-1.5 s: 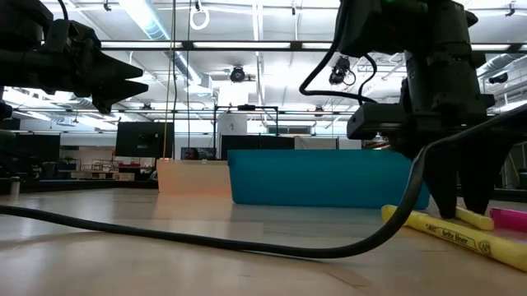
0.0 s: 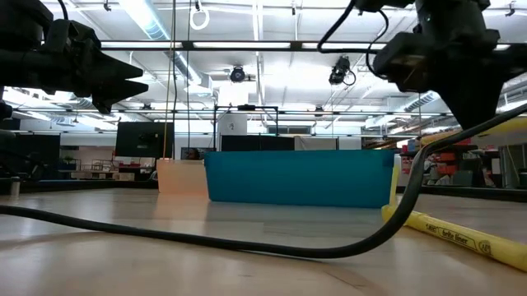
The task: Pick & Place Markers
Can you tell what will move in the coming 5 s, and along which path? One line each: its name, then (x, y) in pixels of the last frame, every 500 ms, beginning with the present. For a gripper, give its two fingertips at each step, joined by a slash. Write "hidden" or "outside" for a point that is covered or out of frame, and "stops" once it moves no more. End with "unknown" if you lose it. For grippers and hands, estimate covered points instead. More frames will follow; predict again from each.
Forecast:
yellow highlighter: (482, 132) (471, 125) (461, 118) (440, 113) (373, 116) (320, 118) (307, 125) (306, 152) hidden hidden hidden
robot's right gripper: (476, 135)/(479, 135) (471, 113)/(473, 113) (472, 109)/(472, 110) (452, 114)/(451, 115) (379, 116)/(379, 117) (321, 118)/(321, 119) (312, 123)/(313, 124) (311, 164)/(312, 164) (319, 193)/(320, 193) (318, 194)/(319, 192) (306, 163)/(314, 165)

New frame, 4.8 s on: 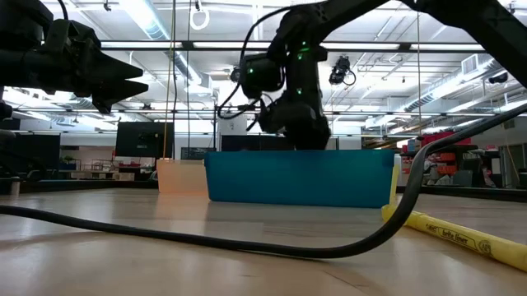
robot's right gripper: (311, 176)/(315, 176) (304, 152)/(316, 154) (302, 138)/(319, 140) (305, 132)/(324, 134) (325, 118)/(349, 121) (361, 103)/(391, 106) (372, 133)/(405, 135) (372, 168)/(406, 172) (380, 210)/(420, 214) (388, 207)/(426, 210) (405, 200)/(443, 201)

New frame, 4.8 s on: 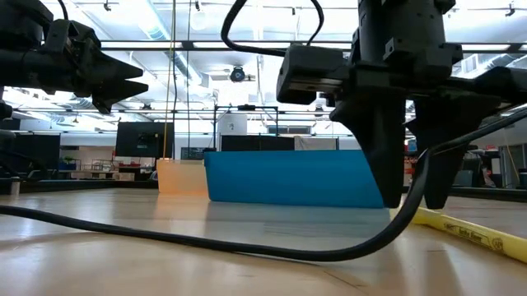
yellow highlighter: (468, 232) (469, 232) (462, 232) (455, 227) (424, 204) (378, 158) (370, 110) (371, 78) (352, 89) (327, 105) (312, 113)
robot's right gripper: (398, 204)/(436, 206) (440, 208)/(483, 207) (409, 231)/(450, 233) (428, 233)/(433, 233) (389, 195)/(391, 195) (367, 170)/(369, 170) (360, 110)/(360, 111) (376, 72)/(376, 73) (348, 92)/(348, 93) (331, 109)/(331, 109) (316, 109)/(316, 110)

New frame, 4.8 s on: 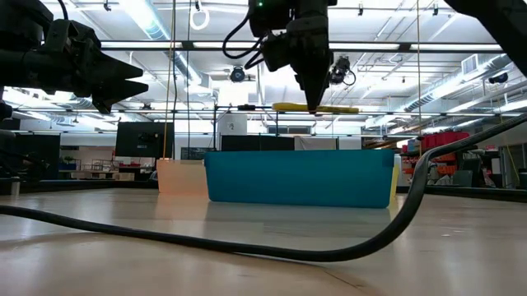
yellow highlighter: (315, 109) (307, 120) (305, 160) hidden hidden hidden hidden hidden hidden hidden hidden
robot's right gripper: (316, 109)/(316, 109) (306, 120)/(307, 120) (305, 162)/(305, 162) (309, 193)/(309, 193) (308, 190)/(311, 192) (302, 172)/(309, 176) (286, 135)/(305, 141) (268, 112)/(297, 120) (240, 93)/(272, 105) (259, 98)/(297, 108) (279, 69)/(332, 79)

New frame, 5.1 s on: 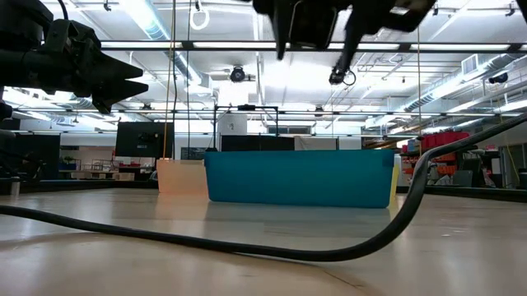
pink highlighter: hidden hidden hidden hidden hidden hidden hidden hidden hidden (492, 9) (435, 43)
robot's right gripper: (289, 60)/(347, 70) (364, 22)/(457, 21) (523, 90)/outside outside outside outside outside outside outside outside (495, 28)/(495, 30)

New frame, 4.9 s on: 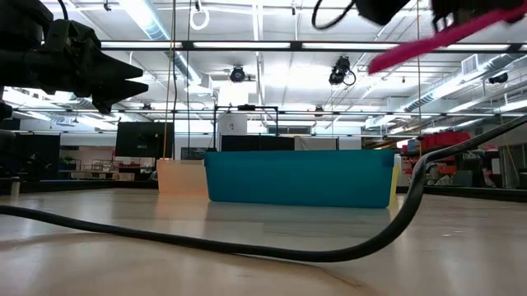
pink highlighter: (449, 36) (378, 71) (311, 100) (298, 117) (295, 139) hidden hidden hidden hidden hidden hidden
robot's right gripper: (525, 4)/(525, 7) (420, 67)/(421, 68) (332, 101)/(332, 101) (315, 109)/(315, 110) (317, 138)/(317, 138) (311, 166)/(311, 166) (319, 188)/(319, 188) (317, 188)/(320, 188) (294, 165)/(303, 167) (286, 110)/(294, 114) (315, 58)/(324, 64)

